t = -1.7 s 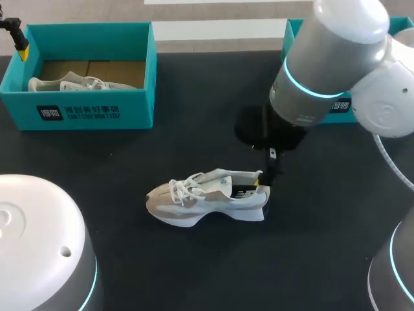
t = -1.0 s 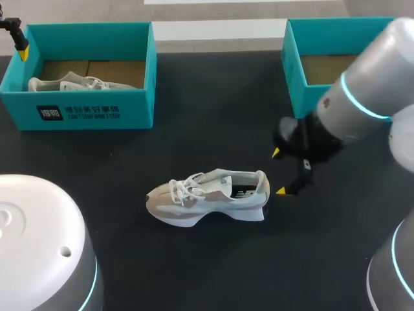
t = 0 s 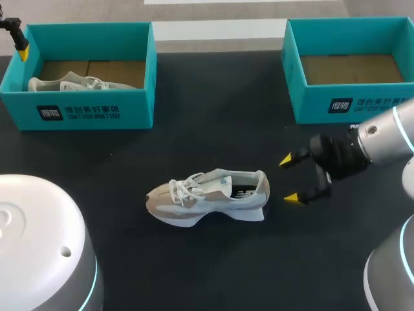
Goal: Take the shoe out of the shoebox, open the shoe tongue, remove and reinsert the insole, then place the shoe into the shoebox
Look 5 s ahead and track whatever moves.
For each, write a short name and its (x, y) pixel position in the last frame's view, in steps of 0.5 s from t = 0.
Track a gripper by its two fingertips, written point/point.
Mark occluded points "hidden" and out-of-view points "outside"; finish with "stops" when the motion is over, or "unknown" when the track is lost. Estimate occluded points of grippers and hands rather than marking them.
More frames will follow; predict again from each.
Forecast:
robot's right gripper: (286, 201)/(282, 171) (286, 202)/(282, 172) (280, 207)/(277, 177) (270, 208)/(267, 179) (258, 211)/(256, 182) (249, 214)/(248, 185) (243, 216)/(242, 188) (245, 215)/(244, 190) (249, 214)/(247, 189) stops

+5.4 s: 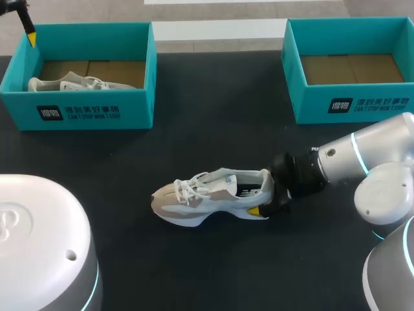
robot's left gripper: (30, 48)/outside (29, 47)/outside (33, 49)/(18, 70) (52, 68)/(57, 90) (64, 91)/(86, 105) (66, 92)/(92, 102) (83, 114)/(119, 114) (121, 139)/(159, 134) (141, 152)/(179, 147) (143, 151)/(181, 147) (164, 155)/(202, 153)

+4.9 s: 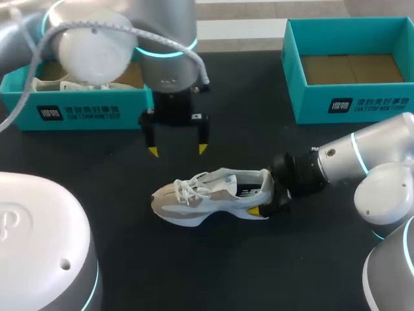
robot's left gripper: (159, 155)/(197, 152) (189, 158)/(227, 157) (202, 169)/(239, 171) (202, 178)/(237, 183) (203, 184)/(237, 188) (193, 188)/(225, 193) (196, 185)/(214, 188) (206, 188)/(208, 189) (187, 193)/(195, 193) (165, 195)/(177, 194) (145, 199)/(160, 197)

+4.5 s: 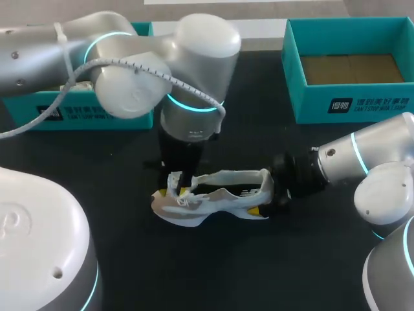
robot's left gripper: (165, 195)/(177, 194) (145, 199)/(160, 197) (140, 200)/(166, 196) (144, 170)/(181, 168) (170, 135)/(207, 145) (216, 135)/(236, 151) (234, 143)/(234, 144) (232, 153)/(232, 153) (234, 168)/(234, 168) (235, 173)/(235, 174) (237, 186)/(237, 187)

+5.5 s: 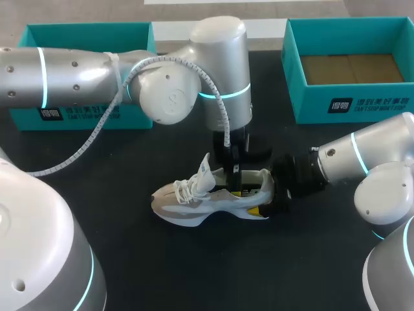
black and blue insole: (216, 197) (216, 197) (216, 197) (216, 197) (216, 196) (216, 193) (216, 186) (219, 181) (224, 178) (229, 177) (230, 178)
robot's left gripper: (236, 198)/(236, 199) (234, 202)/(234, 207) (235, 199)/(233, 211) (234, 201)/(233, 209) (232, 201)/(232, 202) (226, 190)/(226, 191) (218, 178)/(218, 179) (226, 167)/(226, 167) (242, 164)/(241, 165) (244, 160)/(241, 170) (239, 161)/(236, 173)

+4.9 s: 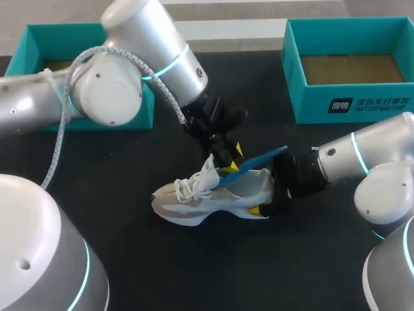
black and blue insole: (230, 178) (230, 178) (230, 178) (230, 178) (230, 178) (230, 178) (230, 178) (230, 178) (230, 177) (229, 171) (227, 163)
robot's left gripper: (238, 161)/(235, 172) (241, 164)/(240, 176) (243, 164)/(244, 178) (244, 152)/(246, 183) (243, 150)/(245, 182) (245, 152)/(248, 179) (250, 162)/(252, 175) (252, 163)/(254, 174) (255, 169)/(255, 170) (250, 157)/(250, 158) (235, 135)/(235, 136)

